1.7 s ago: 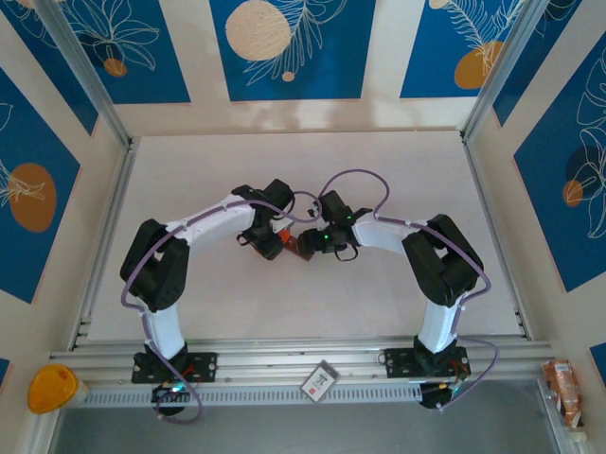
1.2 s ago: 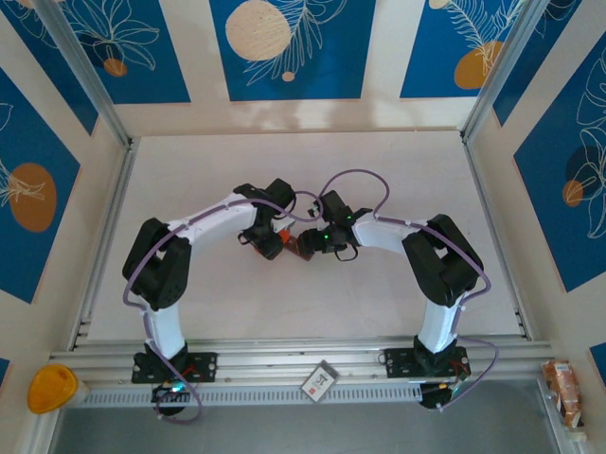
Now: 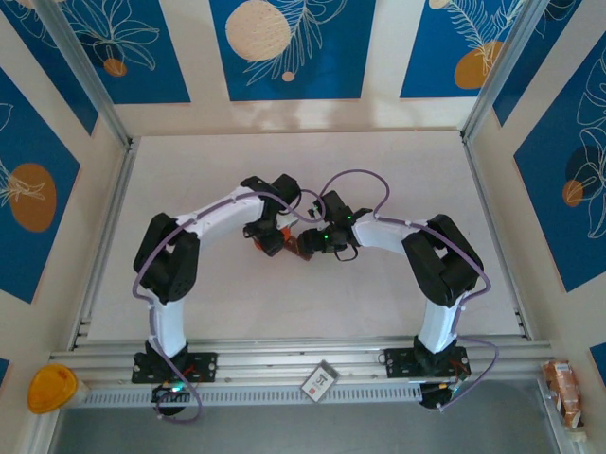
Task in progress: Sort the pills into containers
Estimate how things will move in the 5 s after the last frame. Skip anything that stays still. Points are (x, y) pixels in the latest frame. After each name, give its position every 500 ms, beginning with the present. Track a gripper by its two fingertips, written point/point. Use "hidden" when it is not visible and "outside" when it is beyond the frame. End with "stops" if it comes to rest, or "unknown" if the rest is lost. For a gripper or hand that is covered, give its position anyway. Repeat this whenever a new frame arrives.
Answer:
robot's left gripper: (259, 238)/(270, 250) (260, 237)/(270, 250) (259, 238)/(269, 251) (258, 238)/(268, 251) (257, 237)/(267, 249) (257, 238)/(268, 250) (255, 247)/(266, 259) (253, 252)/(265, 263) (254, 259)/(266, 269) (256, 258)/(268, 267) (259, 247)/(272, 256)

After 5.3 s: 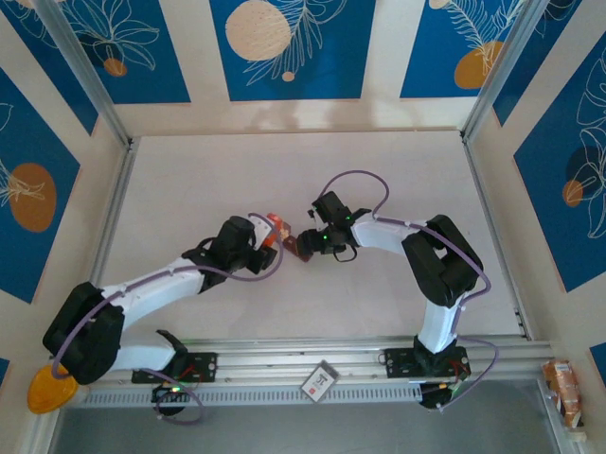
orange pill bottle: (268, 233) (271, 217) (279, 201) (284, 190) (284, 190) (284, 191) (284, 191) (286, 191) (286, 192) (287, 193) (289, 198)
orange bottle cap: hidden (361, 219) (361, 219) (361, 219) (361, 219) (361, 219) (361, 219) (362, 220) (360, 219) (354, 202) (332, 163)
robot's left gripper: (258, 240)/(272, 250) (261, 220)/(276, 229) (277, 204)/(291, 215) (284, 193)/(294, 205) (286, 198)/(294, 209) (286, 199)/(294, 209) (286, 200)/(294, 211) stops
robot's right gripper: (302, 250)/(322, 247) (307, 247)/(328, 246) (342, 202)/(362, 208) (351, 202)/(372, 207) (349, 212)/(370, 215) (349, 214)/(369, 215) (348, 214)/(370, 216) (350, 214)/(373, 216) (351, 220)/(368, 221) (347, 200)/(361, 201) (327, 159)/(339, 161)

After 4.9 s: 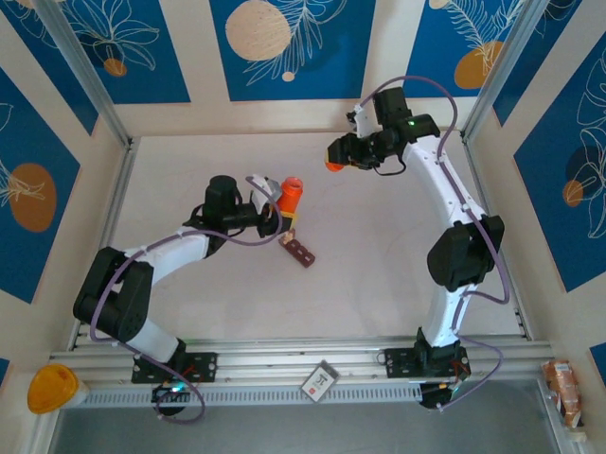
orange pill bottle: (289, 198) (291, 201) (292, 203) (292, 205) (293, 209) (293, 210) (293, 208) (294, 204) (294, 199) (294, 192) (294, 189)
orange bottle cap: (334, 162) (316, 167) (308, 182) (301, 191) (300, 197) (300, 197) (300, 194) (301, 191) (301, 185) (299, 177) (297, 173)
robot's left gripper: (290, 203)/(296, 215) (289, 204)/(295, 218) (290, 206)/(296, 220) (290, 207)/(296, 221) (290, 211)/(295, 226) (290, 214)/(295, 228) (291, 211)/(296, 224) (292, 206)/(297, 220) (293, 202)/(299, 216) (297, 197)/(302, 209) (299, 194)/(304, 206)
robot's right gripper: (328, 160)/(341, 162) (310, 168)/(321, 168) (303, 185)/(312, 184) (296, 192)/(305, 190) (295, 199)/(305, 196) (295, 201)/(304, 199) (294, 198)/(307, 197) (299, 197)/(315, 195) (310, 183)/(325, 182) (311, 166)/(326, 162) (296, 167)/(309, 160)

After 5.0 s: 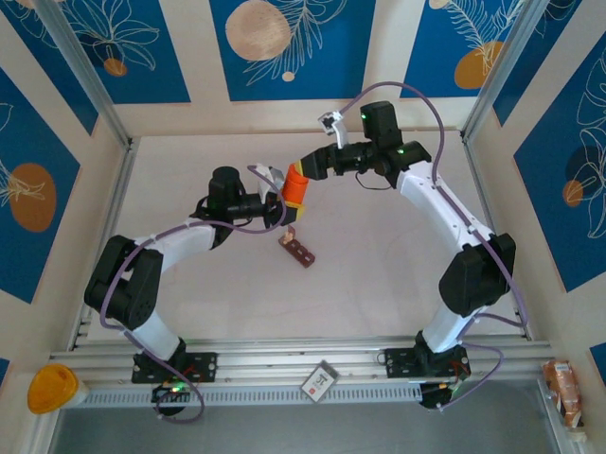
robot's right gripper: (296, 167)/(309, 160) (293, 172)/(303, 167) (289, 171)/(298, 168) (285, 169)/(298, 168) (306, 152)/(327, 153) (304, 161)/(316, 152) (293, 169)/(303, 160) (292, 168)/(300, 163) (285, 169)/(295, 165) (300, 161)/(318, 158) (306, 160)/(319, 150)

